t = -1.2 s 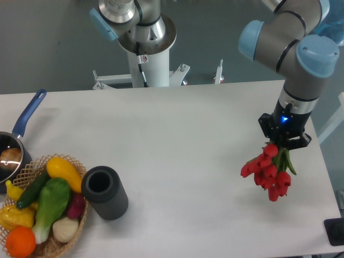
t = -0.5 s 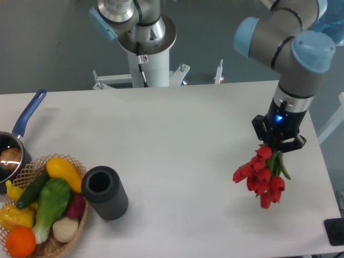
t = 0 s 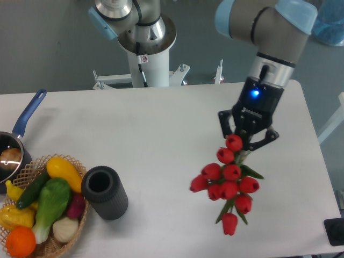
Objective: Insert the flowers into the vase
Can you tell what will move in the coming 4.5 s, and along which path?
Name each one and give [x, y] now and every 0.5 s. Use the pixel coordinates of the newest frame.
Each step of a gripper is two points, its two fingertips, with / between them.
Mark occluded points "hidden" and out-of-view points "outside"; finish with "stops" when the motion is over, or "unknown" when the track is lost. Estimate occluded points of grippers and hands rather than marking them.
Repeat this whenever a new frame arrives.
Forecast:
red tulip bouquet: [228, 181] [163, 165] [102, 149] [70, 149] [49, 164] [55, 175] [65, 183] [81, 190] [89, 185] [92, 178]
gripper: [234, 161]/[234, 161] [175, 150]/[175, 150] [116, 135]/[116, 135] [85, 143]/[85, 143] [64, 152]/[64, 152] [71, 164]/[71, 164] [79, 168]/[79, 168] [100, 189]/[84, 158] [128, 185]/[107, 155] [171, 169]/[145, 147]

